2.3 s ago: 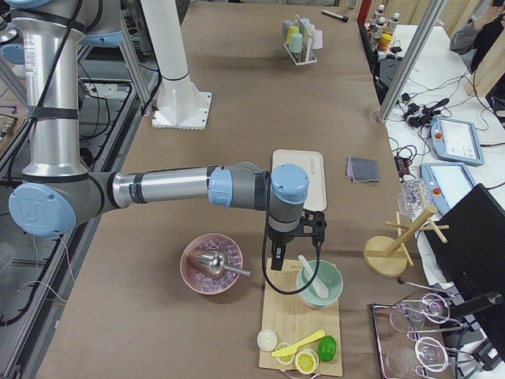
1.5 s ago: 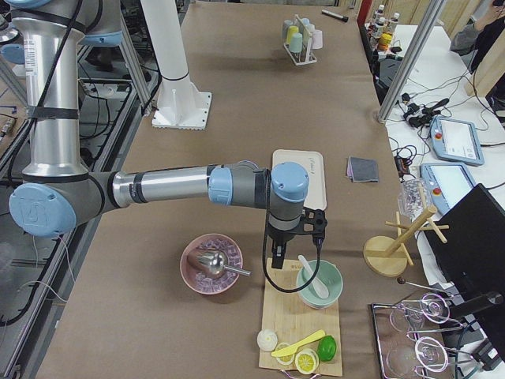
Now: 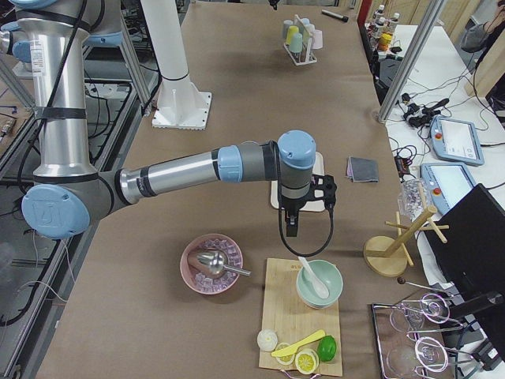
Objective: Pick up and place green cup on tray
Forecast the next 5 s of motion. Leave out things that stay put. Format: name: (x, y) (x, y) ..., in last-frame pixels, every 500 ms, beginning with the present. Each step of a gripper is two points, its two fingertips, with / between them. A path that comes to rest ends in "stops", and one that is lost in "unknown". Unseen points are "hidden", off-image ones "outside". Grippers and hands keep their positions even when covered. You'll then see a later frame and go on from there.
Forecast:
cream tray: (298, 179) (298, 179) (298, 179) (298, 179) (298, 179) (298, 179) (298, 179) (298, 180) (297, 181) (301, 167) (307, 150)
robot's left gripper: outside/(272, 9) (286, 4)/(273, 15) (294, 10)/(280, 18) (303, 22)/(289, 25) (305, 29)/(291, 29) (306, 34)/(292, 32) (305, 41)/(292, 37) (304, 41)/(291, 37) (303, 40)/(290, 35) (302, 41)/(289, 37) (297, 39)/(283, 35)
robot's right gripper: (291, 204)/(291, 231) (289, 181)/(292, 204) (295, 196)/(300, 217) (301, 199)/(306, 219) (301, 201)/(305, 220) (303, 200)/(306, 219) (303, 203)/(305, 216) (301, 206)/(302, 216) (301, 211)/(301, 213) (308, 204)/(309, 205) (316, 189)/(316, 191)

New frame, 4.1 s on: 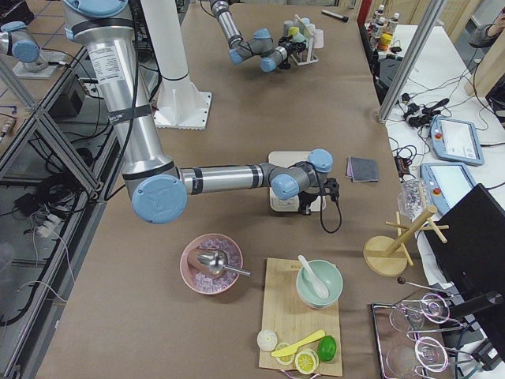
cream tray: (297, 181) (302, 164) (308, 148) (308, 131) (301, 116) (297, 114) (293, 113) (290, 112) stops
robot's left gripper: (303, 40)/(290, 35) (301, 41)/(288, 37) (295, 39)/(282, 35) (291, 38)/(279, 35) (294, 39)/(283, 35) (294, 39)/(284, 36) (297, 40)/(287, 37) (299, 41)/(289, 37) stops
robot's right gripper: (301, 211)/(301, 212) (310, 202)/(310, 203) (317, 186)/(317, 187) (315, 154)/(315, 155) (302, 138)/(302, 139) (295, 133)/(295, 134) (292, 132)/(292, 133) (290, 133)/(290, 134) (288, 134)/(288, 135) (289, 131)/(289, 138) (304, 123)/(302, 141)

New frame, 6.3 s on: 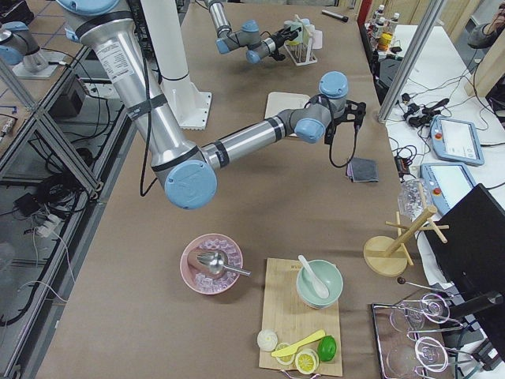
green cup: (295, 34) (291, 20) (288, 36) (284, 52) (282, 67) (287, 78) (292, 89) (292, 95) (292, 101) (292, 106) (290, 106)
robot's left gripper: (298, 28)/(291, 26) (292, 12)/(284, 11) (277, 18)/(270, 25) (274, 43)/(269, 55) (279, 69)/(275, 79) (286, 86)/(282, 95) (290, 91)/(289, 99) (291, 99)/(291, 107) (291, 103)/(291, 111) (289, 106)/(288, 114) (287, 107)/(286, 115)
robot's right gripper: (334, 122)/(330, 142) (322, 128)/(320, 150) (313, 162)/(317, 185) (286, 204)/(293, 230) (263, 241)/(266, 270) (255, 262)/(255, 295) (255, 262)/(256, 294) (254, 264)/(254, 297) (268, 257)/(268, 287) (278, 241)/(277, 269) (278, 241)/(276, 269)

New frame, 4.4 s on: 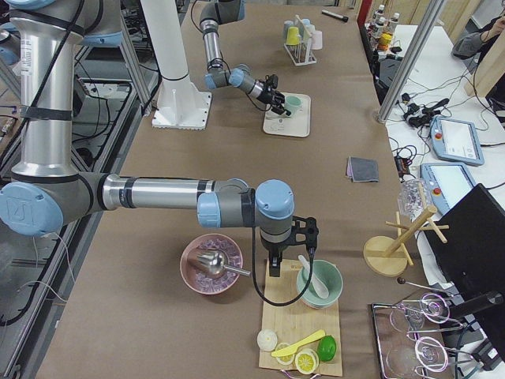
robot's left gripper: (289, 106)/(288, 114) (287, 107)/(287, 115) (284, 105)/(283, 116) (277, 101)/(275, 111) (273, 81)/(269, 91) (277, 64)/(269, 74) (292, 51)/(285, 60) (302, 31)/(296, 40) (305, 5)/(299, 15) outside/(296, 1) outside

